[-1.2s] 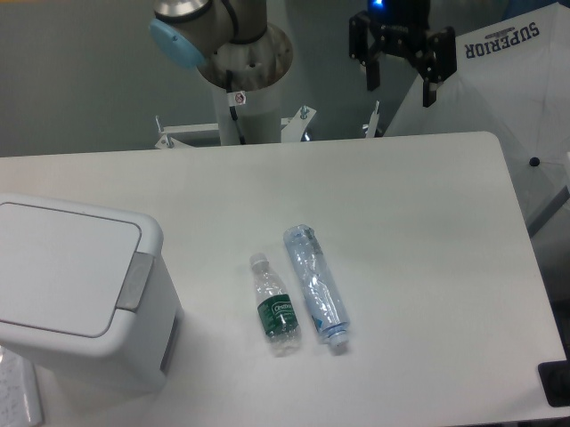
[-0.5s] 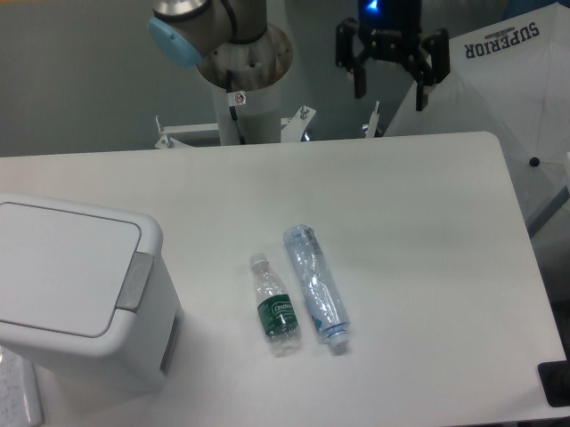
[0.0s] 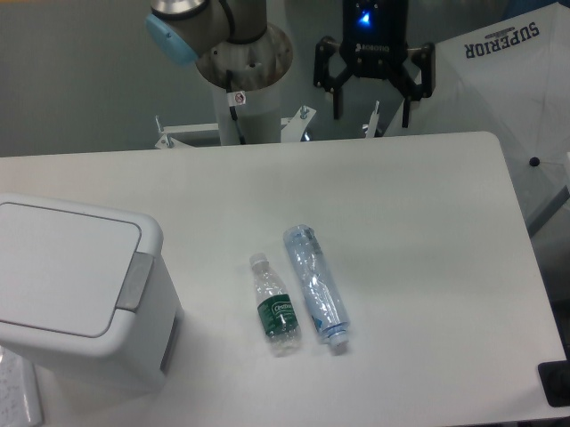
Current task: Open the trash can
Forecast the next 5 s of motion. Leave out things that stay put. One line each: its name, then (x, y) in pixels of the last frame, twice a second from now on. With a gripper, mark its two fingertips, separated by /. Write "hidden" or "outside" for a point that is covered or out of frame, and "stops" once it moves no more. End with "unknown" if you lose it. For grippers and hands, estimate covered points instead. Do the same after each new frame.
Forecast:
white trash can lid: (61, 268) (61, 268) (61, 268) (61, 268) (61, 268) (61, 268) (61, 268) (61, 268) (36, 243) (5, 216) (5, 222)
gripper: (406, 125)/(343, 119) (373, 155)/(304, 154) (306, 214)/(235, 216) (248, 274)/(177, 277) (230, 291)/(159, 292) (227, 293)/(157, 294) (220, 293)/(150, 293) (220, 294)/(150, 294) (220, 293)/(150, 294) (220, 294)/(151, 295) (290, 259)/(215, 266)

